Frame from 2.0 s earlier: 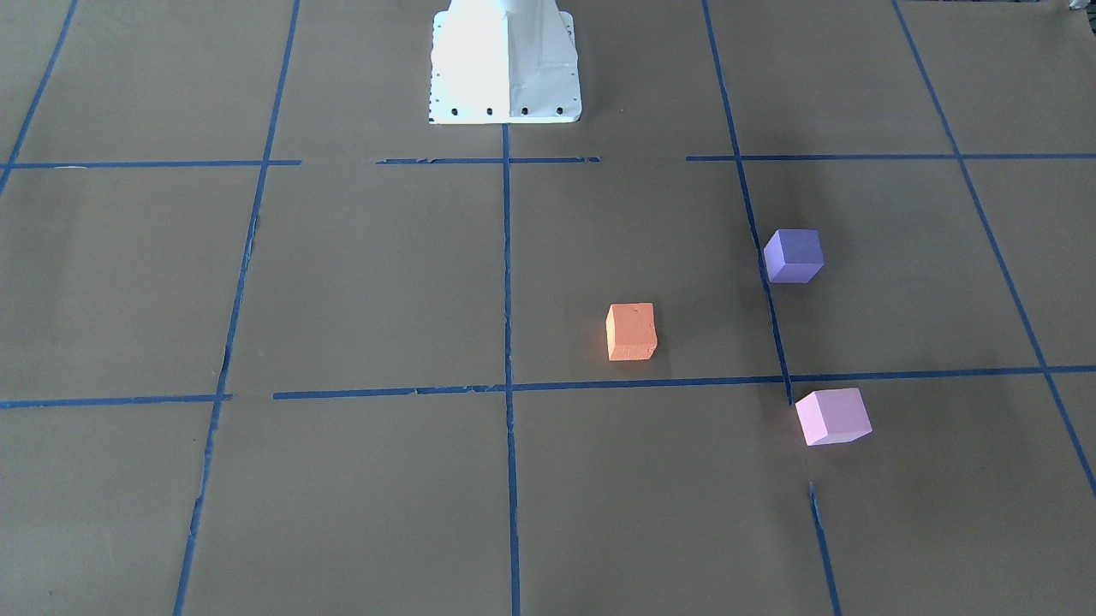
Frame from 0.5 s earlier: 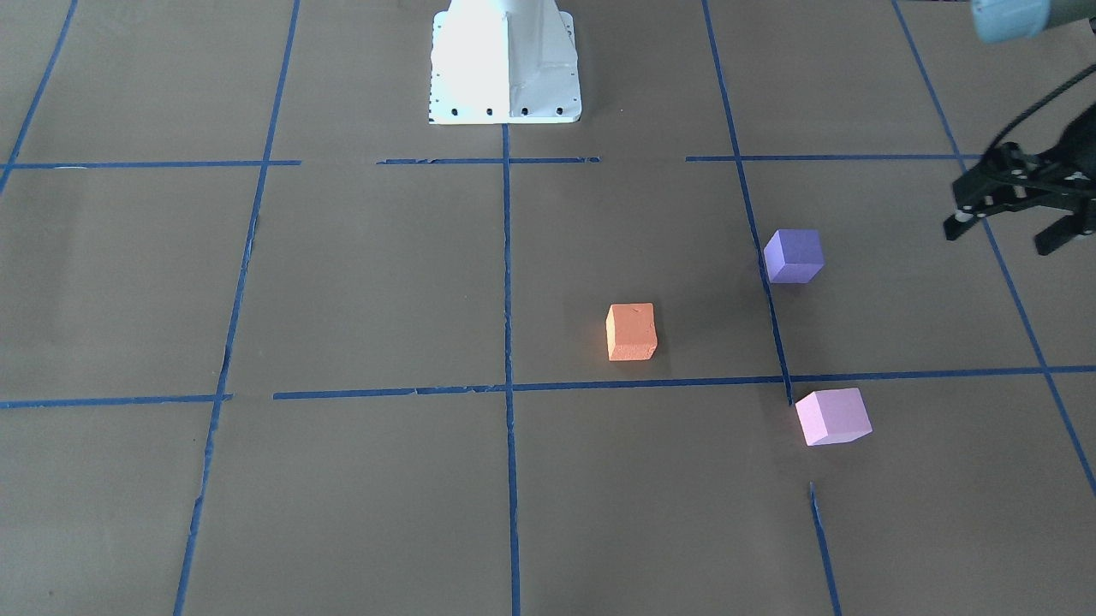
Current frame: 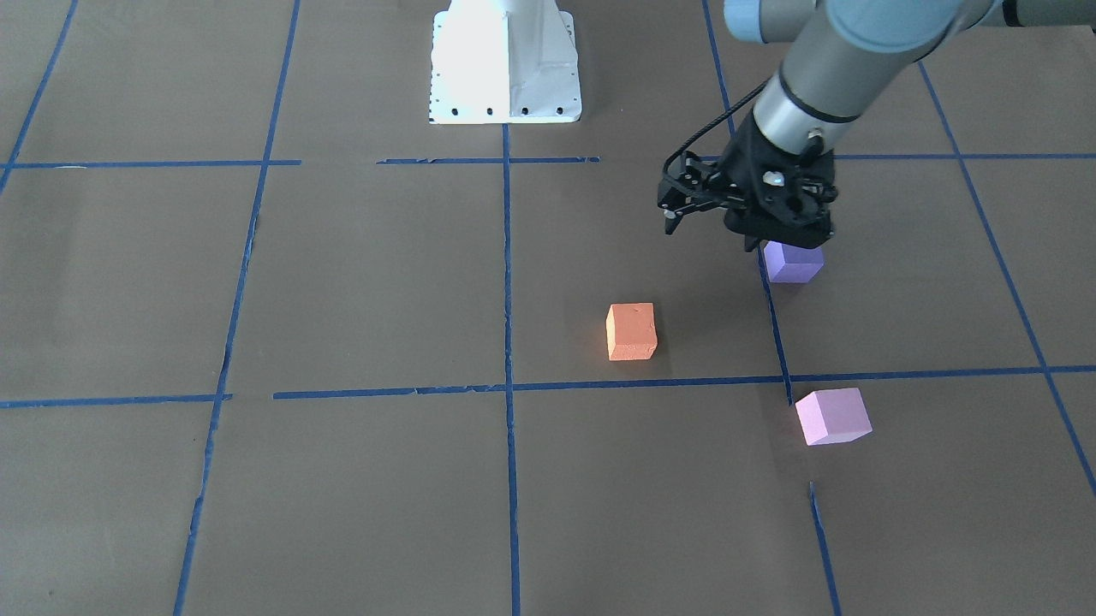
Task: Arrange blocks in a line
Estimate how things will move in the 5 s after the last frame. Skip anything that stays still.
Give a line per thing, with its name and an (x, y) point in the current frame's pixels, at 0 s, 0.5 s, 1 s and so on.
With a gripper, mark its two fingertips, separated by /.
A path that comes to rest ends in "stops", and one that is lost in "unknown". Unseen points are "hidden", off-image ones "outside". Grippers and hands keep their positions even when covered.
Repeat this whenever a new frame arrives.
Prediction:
orange block: (630, 332) (630, 332) (630, 332) (630, 332) (630, 332) (630, 332) (628, 332) (644, 330) (701, 324) (749, 319) (784, 317)
robot's left gripper: (753, 244)/(678, 227) (682, 285)/(615, 272) (674, 324)/(608, 316) (681, 342)/(616, 337) (667, 336)/(604, 331) (652, 335)/(592, 331) (649, 339)/(598, 336) (646, 336)/(610, 334) (699, 314)/(661, 310) (794, 325)/(756, 318) (811, 323)/(774, 318)

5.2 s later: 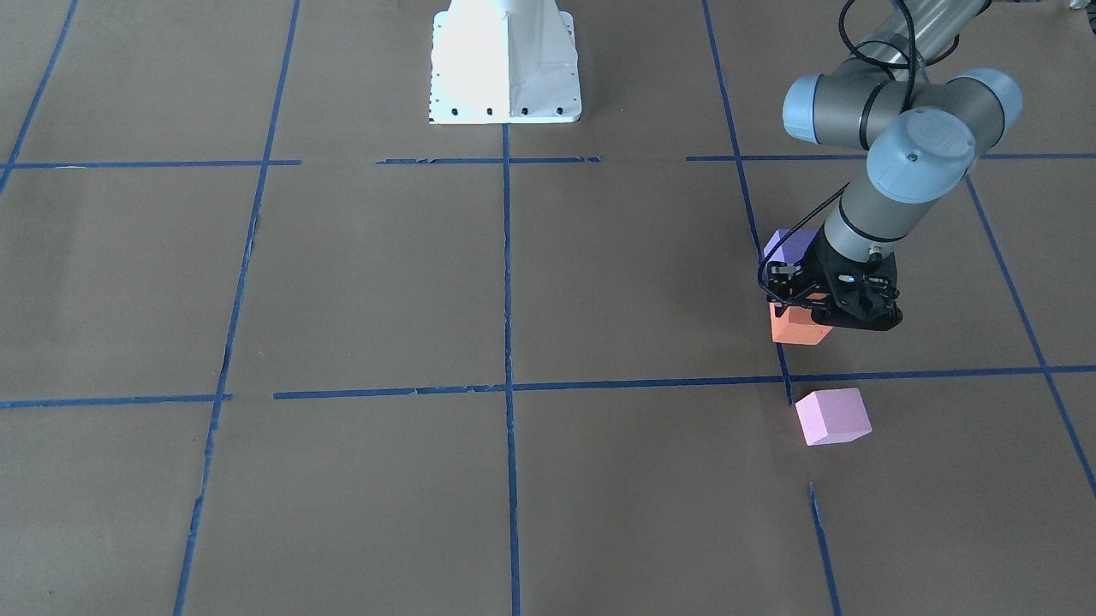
robot's left gripper: (816, 322)/(779, 318) (822, 324)/(787, 323) (831, 330)/(796, 329) (836, 330)/(801, 329) (831, 328)/(797, 326) (830, 327)/(794, 325) (844, 325)/(783, 322) (896, 334)/(829, 327) (1071, 325)/(988, 309) outside outside

